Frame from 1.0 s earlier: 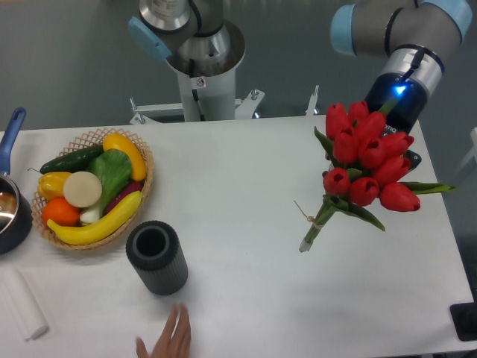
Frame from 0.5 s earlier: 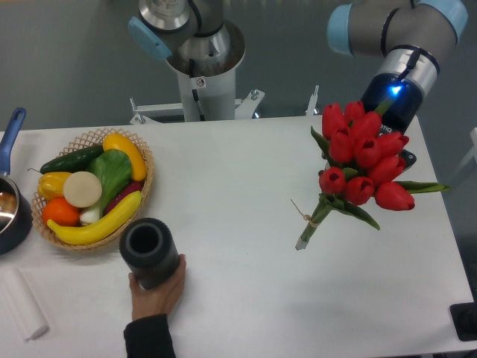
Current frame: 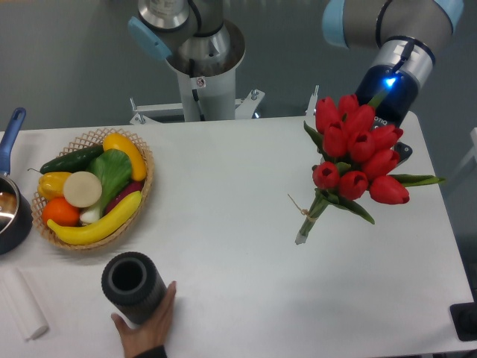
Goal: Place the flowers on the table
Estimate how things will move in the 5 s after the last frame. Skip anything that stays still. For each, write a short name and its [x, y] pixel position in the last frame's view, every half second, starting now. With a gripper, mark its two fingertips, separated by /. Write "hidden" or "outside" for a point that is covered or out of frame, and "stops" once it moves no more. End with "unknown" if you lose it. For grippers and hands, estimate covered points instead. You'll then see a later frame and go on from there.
red tulip bouquet: [353, 162] [360, 165] [357, 177] [326, 204] [304, 216] [288, 224] [277, 235] [270, 239] [267, 243] stops
gripper: [341, 194]/[319, 182] [352, 193]/[330, 184] [366, 195]/[343, 188] [337, 219]/[319, 212] [316, 221]/[302, 212] [302, 224]/[291, 214] [289, 237]/[279, 226] [279, 242]/[270, 231] [279, 249]/[258, 224] [285, 244]/[257, 217] [310, 226]/[273, 204]

